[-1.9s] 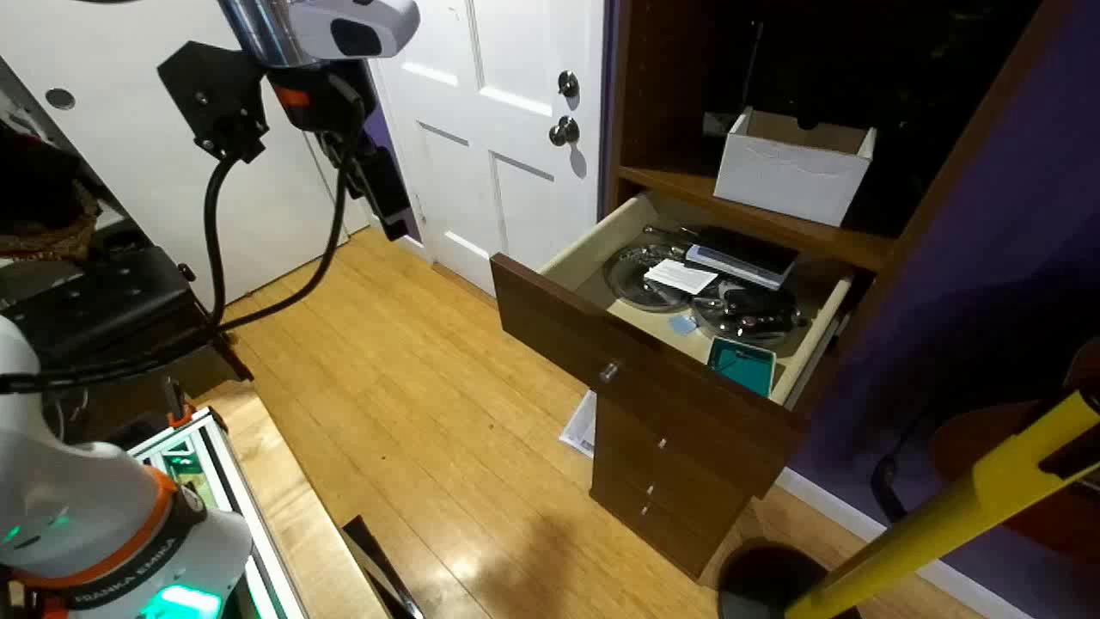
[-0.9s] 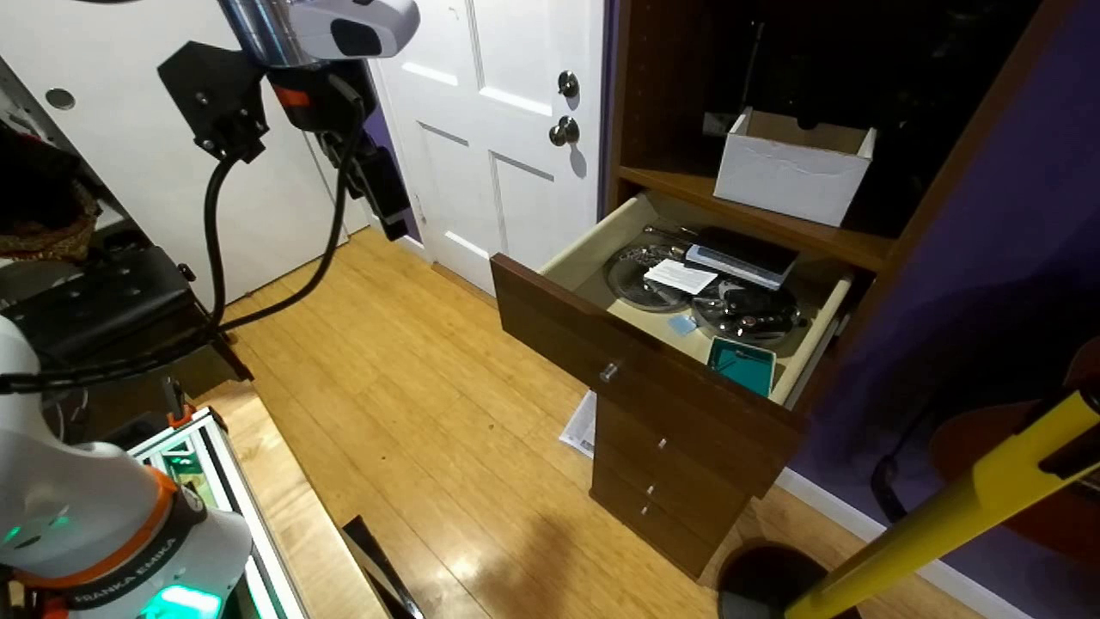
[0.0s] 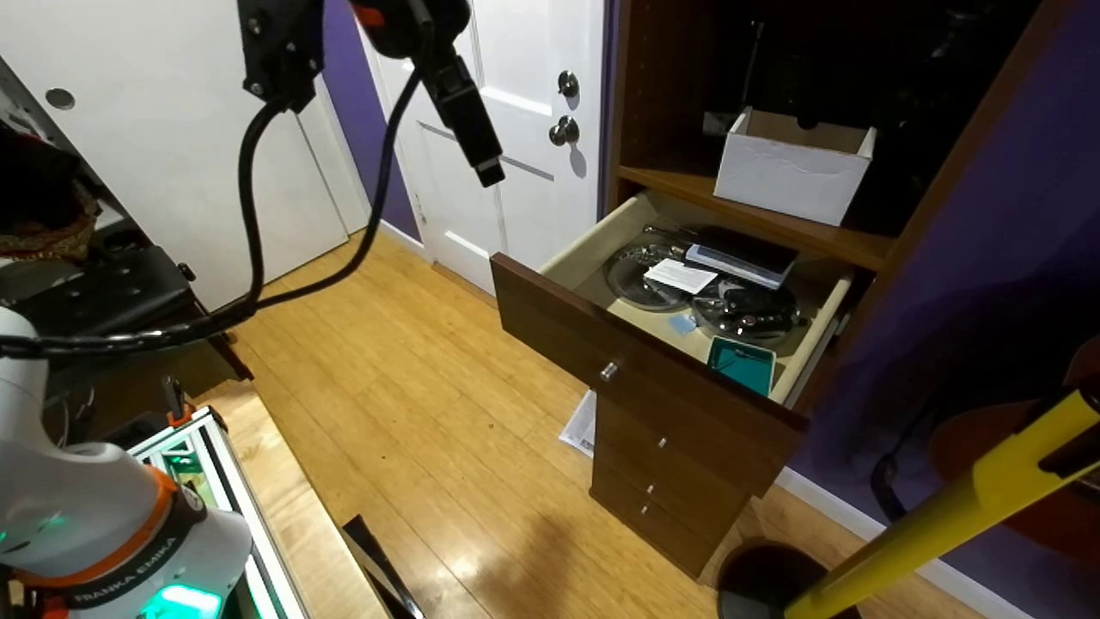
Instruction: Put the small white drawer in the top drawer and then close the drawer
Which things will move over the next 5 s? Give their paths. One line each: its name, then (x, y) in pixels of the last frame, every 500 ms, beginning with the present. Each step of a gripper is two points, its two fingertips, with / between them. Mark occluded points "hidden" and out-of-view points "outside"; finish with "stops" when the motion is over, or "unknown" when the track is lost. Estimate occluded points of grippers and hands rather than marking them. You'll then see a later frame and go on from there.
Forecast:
gripper: (497, 182)/(468, 129) (610, 149)/(590, 82) (667, 151)/(655, 81) (667, 145)/(655, 75) (714, 169)/(706, 99) (740, 204)/(739, 134) (742, 213)/(755, 144) (739, 203)/(761, 137) (738, 207)/(761, 143) (735, 198)/(760, 133) (730, 213)/(755, 151)

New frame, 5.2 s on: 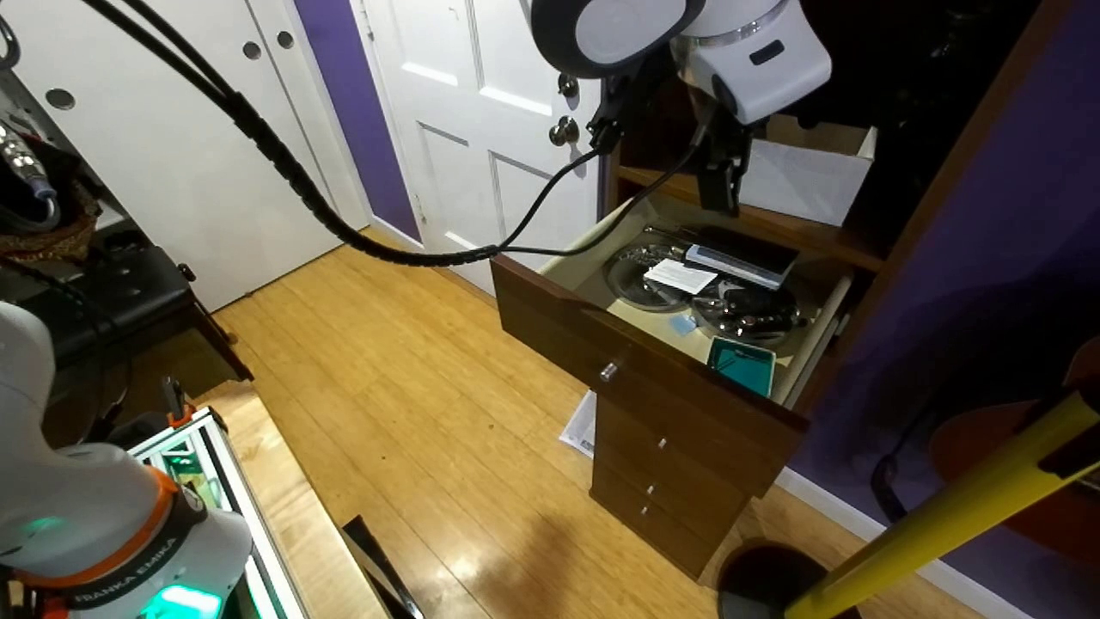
small white box drawer: (794, 167) (796, 167) (808, 167) (758, 170) (708, 173) (661, 177) (653, 194) (636, 217) (619, 239) (611, 254) (603, 268)
gripper: (732, 216)/(756, 155) (753, 192)/(764, 165) (759, 178)/(760, 176) (722, 169)/(722, 166) (655, 168)/(655, 166) (634, 205)/(633, 202) (632, 222)/(631, 219) (627, 243)/(625, 241) (627, 263)/(624, 261) (624, 280)/(621, 279) (616, 286)/(614, 285)

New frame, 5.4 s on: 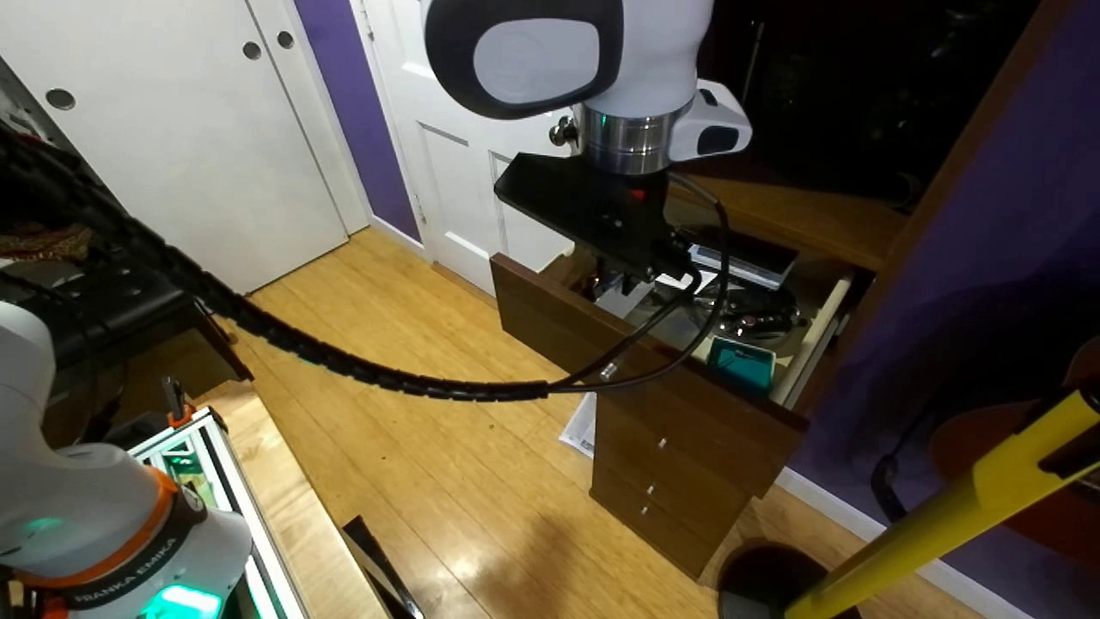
small white box drawer: (596, 280) (595, 279) (595, 279) (595, 279) (595, 279) (616, 251) (636, 236) (656, 221) (670, 210) hidden hidden
brown wooden drawer: (667, 327) (667, 327) (667, 327) (667, 327) (667, 327) (685, 307) (700, 292) (716, 276) (728, 264) (732, 259) (737, 255)
gripper: (629, 292)/(606, 280) (640, 250)/(580, 218) (595, 252)/(529, 207) (546, 318)/(511, 288) (544, 334)/(543, 334) (591, 306)/(591, 305) (618, 272)/(618, 271) (629, 250)/(628, 250) (653, 243)/(653, 242) (668, 246)/(668, 245) (628, 257)/(625, 254)

